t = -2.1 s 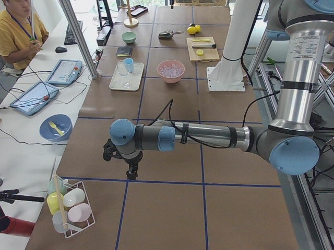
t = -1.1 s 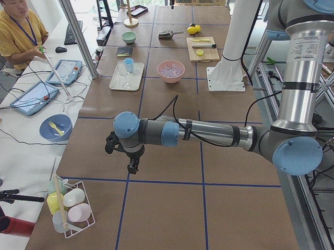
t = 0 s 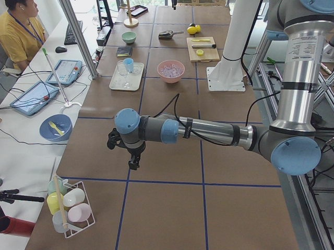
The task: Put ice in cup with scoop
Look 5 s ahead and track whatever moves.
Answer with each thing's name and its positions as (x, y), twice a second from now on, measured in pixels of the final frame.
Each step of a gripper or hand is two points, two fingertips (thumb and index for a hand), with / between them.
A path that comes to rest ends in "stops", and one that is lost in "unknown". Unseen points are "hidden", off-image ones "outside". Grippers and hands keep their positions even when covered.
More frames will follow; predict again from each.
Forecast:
metal scoop: (169, 34) (169, 34) (169, 34) (169, 34) (169, 34) (169, 35) (169, 36) (170, 36) (170, 37) (170, 41) (169, 45)
robot's left gripper: (137, 166)/(143, 148) (137, 165)/(143, 147) (138, 165)/(144, 147) (138, 164)/(144, 147) (138, 165)/(144, 147) (139, 165)/(145, 148) (139, 165)/(145, 148) (139, 163)/(145, 146) (140, 144)/(150, 131) (139, 119)/(152, 111) (144, 101)/(157, 95)
robot's right gripper: (175, 10)/(174, 8) (176, 16)/(174, 14) (176, 28)/(175, 25) (178, 34)/(178, 30) (180, 36)/(180, 32) (180, 37)/(180, 34) (181, 36)/(180, 35) (181, 33)/(180, 32) (183, 37)/(182, 36) (182, 40)/(181, 39) (180, 43)/(178, 42)

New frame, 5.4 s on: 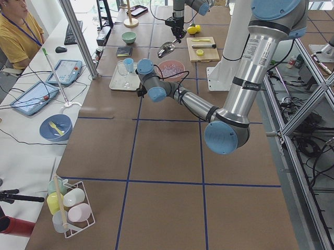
metal scoop: (168, 48) (170, 48) (172, 48) (173, 48) (174, 49) (175, 51) (176, 53) (176, 56) (176, 60) stops
hand on the left: outside outside outside (28, 40)/(32, 42) (25, 38)/(29, 41) (20, 37)/(23, 40) (15, 35)/(19, 39) (15, 35)/(18, 38) (14, 34)/(17, 38) (12, 31)/(15, 35) (11, 26)/(13, 30)
hand on the right: outside outside outside (33, 42)/(31, 46) (27, 40)/(26, 45) (18, 37)/(18, 43) (11, 35)/(11, 42) (10, 35)/(10, 42) (9, 34)/(8, 41) (11, 34)/(10, 40) (16, 33)/(16, 39)
robot's right gripper: (180, 42)/(178, 42) (181, 37)/(179, 36) (181, 32)/(178, 31) (180, 31)/(178, 30) (181, 33)/(178, 32) (181, 33)/(179, 32) (182, 34)/(179, 33) (182, 39)/(180, 38) (183, 44)/(181, 43) (184, 47)/(181, 47) (184, 49)/(182, 49)

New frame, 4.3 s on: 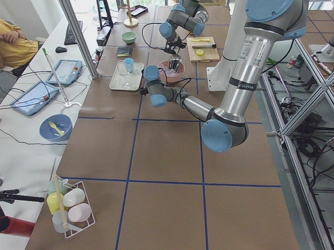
hand on the left: (13, 34)/(16, 37) (11, 28)/(14, 32) (10, 22)/(12, 27) outside outside outside outside outside outside outside outside
hand on the right: (9, 34)/(7, 41) (14, 33)/(14, 40) (19, 33)/(20, 39) (18, 28)/(19, 32) (12, 17)/(11, 18) (5, 7)/(3, 5) outside outside outside outside outside
robot's right gripper: (183, 47)/(181, 46) (184, 48)/(182, 48) (184, 51)/(182, 51) (183, 53)/(181, 52) (182, 55)/(180, 54) (182, 56)/(180, 55) (183, 56)/(181, 55) (183, 57)/(180, 56) (183, 58)/(180, 58) (183, 58)/(181, 58) (185, 59)/(183, 59)

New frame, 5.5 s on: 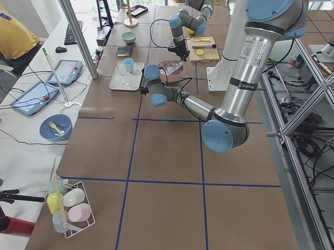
metal scoop: (174, 67) (174, 66) (174, 66) (174, 65) (170, 62) (162, 55) (153, 50) (144, 49) (135, 48) stops
robot's right gripper: (185, 61)/(183, 60) (185, 62)/(183, 61) (185, 61)/(183, 61) (185, 61)/(182, 60) (184, 59)/(182, 58) (178, 53)/(176, 52) (167, 47)/(166, 47) (156, 46)/(155, 45) (152, 45)/(150, 44) (150, 44)/(149, 43) (150, 42)/(149, 41)

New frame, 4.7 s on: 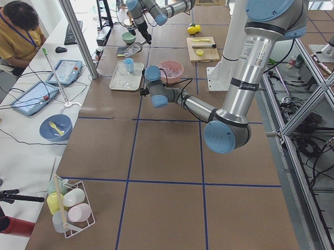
metal scoop: (135, 49) (135, 49) (135, 49) (136, 48) (137, 46) (137, 45) (138, 43) (138, 41) (142, 38) (149, 34) (156, 33)
hand on the left: outside outside outside outside outside outside outside (51, 38)/(55, 40) (56, 42)/(61, 44) (62, 46)/(67, 49) (62, 46)/(67, 48)
robot's right gripper: (151, 43)/(149, 42) (150, 42)/(149, 41) (150, 40)/(149, 39) (151, 38)/(149, 37) (151, 35)/(150, 34) (151, 33)/(149, 32) (150, 30)/(148, 29) (150, 28)/(148, 27) (155, 26)/(154, 25) (166, 28)/(165, 27) (173, 29)/(172, 28)

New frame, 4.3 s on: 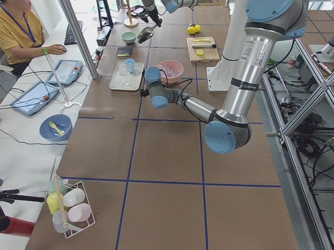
metal scoop: (147, 34) (153, 34) (160, 33) (166, 32) (167, 32) stops
hand on the right: outside outside outside outside outside outside (68, 27)/(72, 25) (68, 27)/(72, 26) (68, 28)/(72, 26) (68, 28)/(72, 26) (59, 28)/(63, 27)
robot's left gripper: (146, 96)/(159, 94) (146, 96)/(159, 94) (146, 96)/(159, 93) (145, 95)/(159, 93) (145, 95)/(159, 93) (145, 94)/(159, 92) (146, 94)/(159, 92) (146, 94)/(159, 92) (145, 94)/(159, 92) (141, 106)/(154, 103) (123, 138)/(137, 131)
robot's right gripper: (161, 26)/(160, 25) (171, 29)/(170, 28) (174, 32)/(174, 30) (179, 34)/(179, 33) (181, 35)/(181, 34) (181, 36)/(181, 35) (181, 36)/(181, 35) (181, 36)/(181, 35) (180, 37)/(181, 34) (180, 31)/(180, 27) (174, 20)/(174, 16)

